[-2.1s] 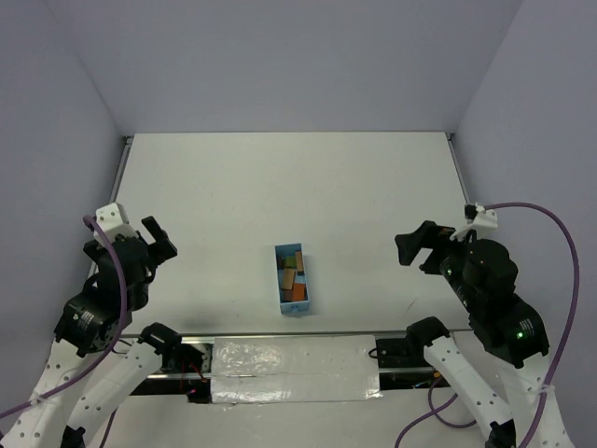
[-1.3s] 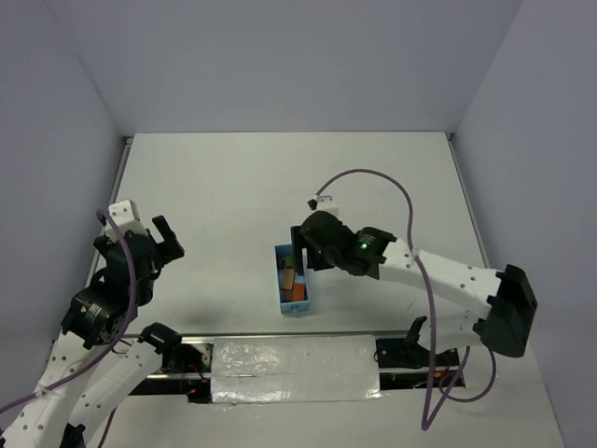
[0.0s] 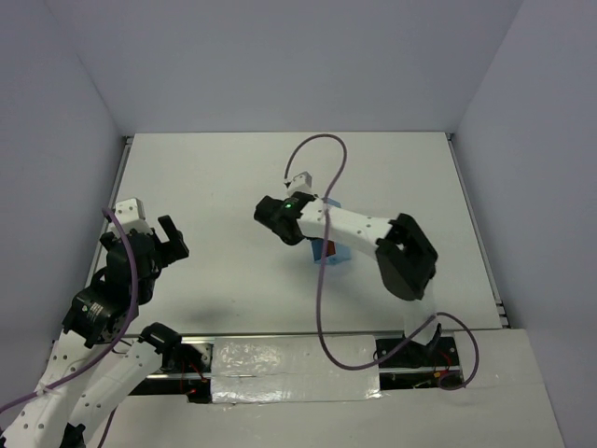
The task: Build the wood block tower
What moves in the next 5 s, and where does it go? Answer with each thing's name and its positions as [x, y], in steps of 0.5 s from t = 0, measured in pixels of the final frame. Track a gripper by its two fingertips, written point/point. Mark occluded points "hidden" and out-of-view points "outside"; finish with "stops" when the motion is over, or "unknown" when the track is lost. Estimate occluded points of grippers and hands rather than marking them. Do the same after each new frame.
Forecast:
blue plastic box: [329, 231] [314, 244] [312, 249] [312, 249] [313, 247] [320, 232] [328, 231] [344, 209] [343, 205] [351, 206] [369, 194]
orange arch block: [330, 246] hidden [303, 260] [302, 260] [302, 259] hidden [305, 264] stops
dark red square block: hidden hidden hidden hidden hidden hidden [314, 288] [311, 302] stops
robot's left gripper: [143, 242]/[180, 232] [144, 242]/[180, 232] [146, 241]/[182, 232] [150, 241]/[186, 233] [151, 240]/[187, 232] [151, 240]/[187, 232] [151, 240]/[187, 232] [151, 240]/[187, 232] [156, 239]/[191, 232] stops
robot's right gripper: [334, 224]/[334, 224] [303, 241]/[310, 235] [284, 235]/[314, 225] [293, 241]/[321, 233] [297, 245]/[321, 238] [306, 228]/[329, 219] [319, 229]/[341, 219] [343, 205]/[365, 207] [346, 193]/[362, 203] [333, 180]/[353, 180] [344, 200]/[344, 200]

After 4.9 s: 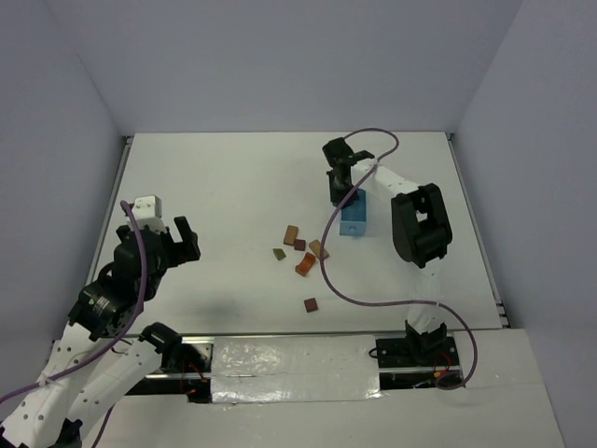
blue plastic box: [353, 206] [415, 161] [422, 165] stops
tan rectangular block: [319, 250] [319, 250] [319, 250] [319, 250] [319, 250] [319, 250] [321, 249] [359, 234] [360, 237] [360, 237] hidden
robot's left gripper: [159, 239]/[195, 234] [161, 239]/[197, 234] [165, 239]/[201, 235] [165, 239]/[201, 235] [167, 239]/[202, 235] [170, 239]/[205, 236] stops
robot's right gripper: [340, 207]/[342, 207] [403, 160]/[403, 160] [394, 167]/[415, 165] [332, 148]/[363, 144] [312, 241]/[331, 236] [311, 251]/[326, 246] [317, 249]/[326, 246] [354, 234]/[365, 233] [314, 231]/[344, 227] [290, 232]/[308, 231] [296, 244]/[310, 243]

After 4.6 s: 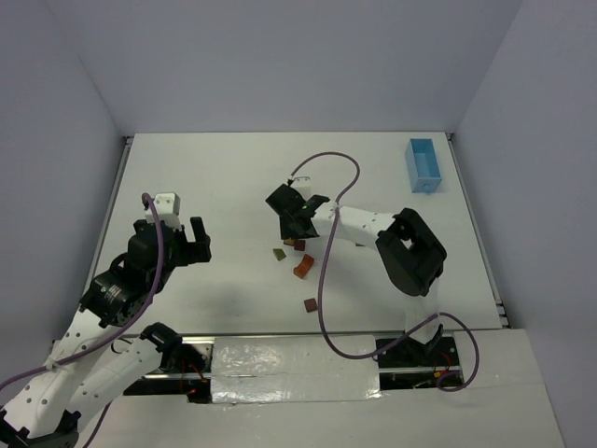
dark red square block: [299, 245] hidden hidden hidden hidden hidden hidden hidden [360, 230] stops
robot's right gripper: [290, 233]/[308, 232] [296, 244]/[310, 243] [297, 244]/[307, 244] [345, 224]/[354, 225] [361, 227]/[371, 228] [359, 230]/[368, 230] [357, 230]/[366, 230] [356, 228]/[366, 229] [351, 228]/[370, 229] [313, 226]/[344, 223] [294, 294]/[318, 287]

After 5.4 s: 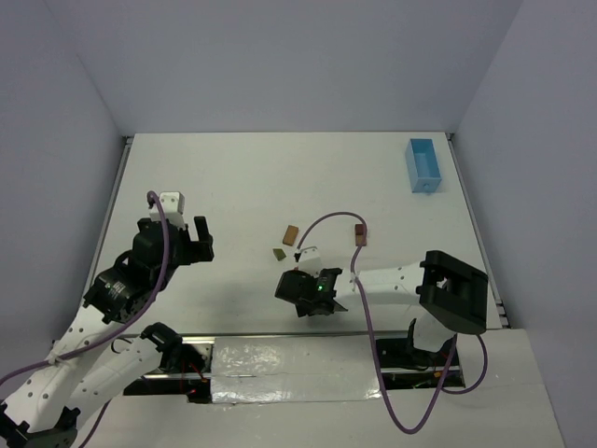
robot's right gripper: [304, 306]/[320, 302] [304, 306]/[315, 303] [326, 269]/[336, 269] [356, 247]/[366, 248] [358, 245]/[368, 245] [357, 243]/[367, 243] [357, 242]/[368, 243] [356, 241]/[367, 241] [352, 240]/[370, 240] [355, 244]/[373, 243] [355, 250]/[370, 248]

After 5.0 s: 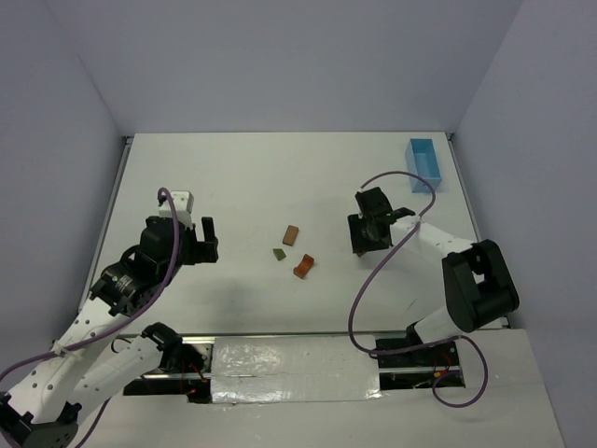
dark red square block: [362, 250] [362, 250] [361, 251] [355, 254] [347, 260] [340, 260] [340, 260] [340, 260] hidden hidden hidden
robot's right gripper: [355, 250]/[371, 248] [356, 252]/[370, 250] [355, 248]/[365, 247] [351, 246]/[360, 244] [340, 256]/[350, 255] [335, 257]/[347, 257] [330, 256]/[347, 253] [332, 258]/[348, 253] [333, 262]/[347, 257] [335, 264]/[347, 260] [336, 265]/[345, 262]

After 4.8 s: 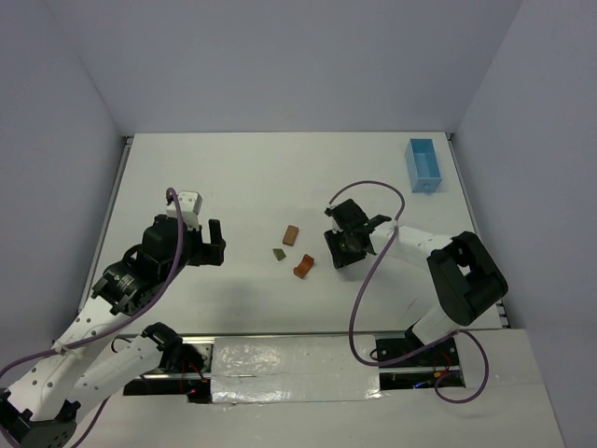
robot's left gripper: [190, 238]/[224, 242] [190, 238]/[224, 242] [191, 238]/[224, 242] [251, 254]/[269, 254] [267, 276]/[276, 270] [270, 275]/[275, 272] [272, 274]/[275, 271] [267, 271]/[266, 265] stops
robot's right gripper: [335, 266]/[345, 262] [341, 263]/[350, 260] [350, 246]/[361, 245] [287, 286]/[293, 275] [269, 281]/[274, 268] [264, 280]/[268, 268] [269, 293]/[283, 261] [265, 284]/[274, 255] [252, 283]/[258, 259] [256, 274]/[261, 257] [255, 273]/[260, 257]

